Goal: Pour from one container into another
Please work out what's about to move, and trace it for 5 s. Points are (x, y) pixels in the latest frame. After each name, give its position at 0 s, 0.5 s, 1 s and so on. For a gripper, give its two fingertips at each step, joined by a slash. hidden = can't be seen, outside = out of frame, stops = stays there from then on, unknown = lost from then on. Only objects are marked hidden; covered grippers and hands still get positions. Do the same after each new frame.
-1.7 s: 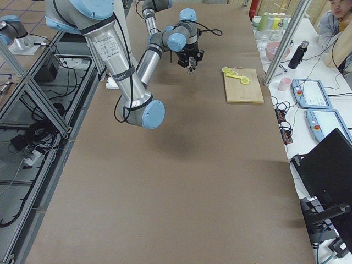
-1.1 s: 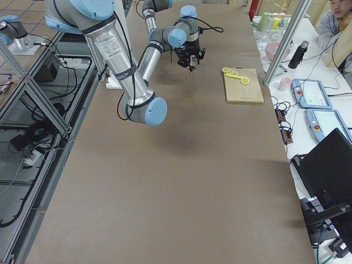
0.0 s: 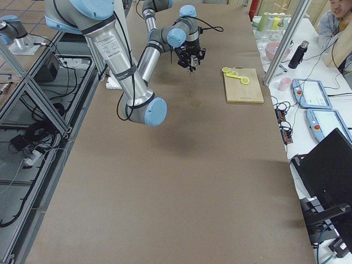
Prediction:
small clear glass cup: (194, 60) (195, 57) (195, 55) (198, 60) (201, 68) (204, 76) (206, 85) hidden hidden hidden hidden
metal jigger: (191, 67) (191, 67) (191, 67) hidden hidden hidden (212, 49) (213, 49) (213, 48) (213, 47) (213, 44)
robot's left gripper: (194, 71)/(192, 72) (194, 71)/(192, 72) (195, 70)/(192, 72) (196, 70)/(193, 71) (201, 66)/(199, 68) (208, 61)/(206, 62) (216, 54)/(214, 55) (216, 52)/(214, 53) (217, 52)/(215, 54) (217, 51)/(215, 53) (215, 48)/(213, 50)
robot's right gripper: (191, 64)/(199, 64) (191, 60)/(198, 60) (192, 56)/(200, 55) (193, 60)/(201, 60) (196, 68)/(205, 68) (200, 77)/(209, 77) (202, 85)/(211, 86) (203, 92)/(212, 93) (205, 98)/(213, 100) (202, 104)/(209, 106) (197, 110)/(204, 112)

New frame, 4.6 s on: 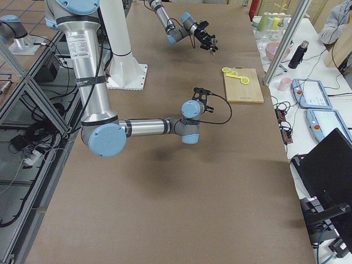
metal jigger: (213, 47) (213, 43) (213, 39) (216, 37) (220, 36) (223, 35) (222, 36) (221, 37) (220, 38) (219, 39) (218, 40)
robot's left gripper: (216, 50)/(214, 52) (215, 47)/(213, 49) (216, 42)/(214, 44) (217, 40)/(216, 41) (225, 34)/(224, 36) (226, 37)/(225, 38) (224, 39)/(223, 41) (223, 39)/(223, 41) (222, 39)/(222, 41) (220, 40)/(221, 42) (219, 41)/(220, 42)
robot's right gripper: (200, 106)/(208, 108) (196, 111)/(203, 113) (195, 115)/(202, 117) (195, 116)/(202, 119) (195, 117)/(202, 119) (195, 117)/(202, 119) (196, 117)/(203, 119) stops

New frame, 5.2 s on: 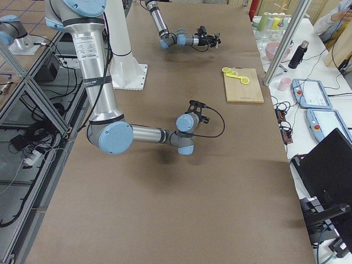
metal jigger: (217, 41) (216, 41) (214, 42) (213, 43) (213, 44) stops
robot's left gripper: (219, 41)/(220, 42) (218, 41)/(219, 42) (216, 42)/(217, 43) (215, 43)/(216, 44) (215, 43)/(216, 44) (215, 43)/(216, 44) (215, 43)/(216, 44) (215, 42)/(216, 45) (214, 41)/(216, 45) (213, 40)/(216, 46) (212, 40)/(215, 46)
robot's right gripper: (195, 114)/(206, 117) (195, 112)/(207, 115) (198, 107)/(210, 111) (203, 102)/(217, 107) (210, 104)/(224, 111) (211, 113)/(224, 123) (206, 125)/(216, 137) (202, 144)/(207, 160) (196, 163)/(195, 179) (194, 168)/(191, 185) (185, 177)/(182, 196)

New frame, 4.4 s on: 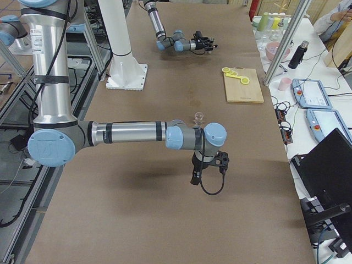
robot's left gripper: (213, 40)/(216, 46) (212, 40)/(216, 46) (210, 40)/(213, 47) (207, 40)/(210, 47) (205, 38)/(208, 45) (201, 30)/(203, 37) (201, 21)/(203, 29) (209, 17)/(210, 26) (218, 17)/(218, 24) (218, 18)/(219, 23) (214, 10)/(215, 15)
robot's right gripper: (195, 165)/(193, 183) (187, 175)/(184, 193) (184, 180)/(180, 199) stops

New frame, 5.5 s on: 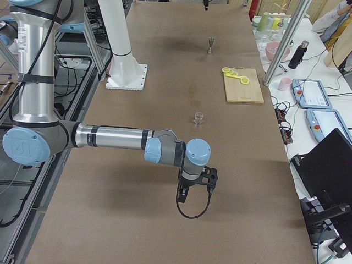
robot's left gripper: (203, 6)/(205, 11) (199, 2)/(201, 7) (198, 1)/(200, 5) outside/(196, 3) outside stops

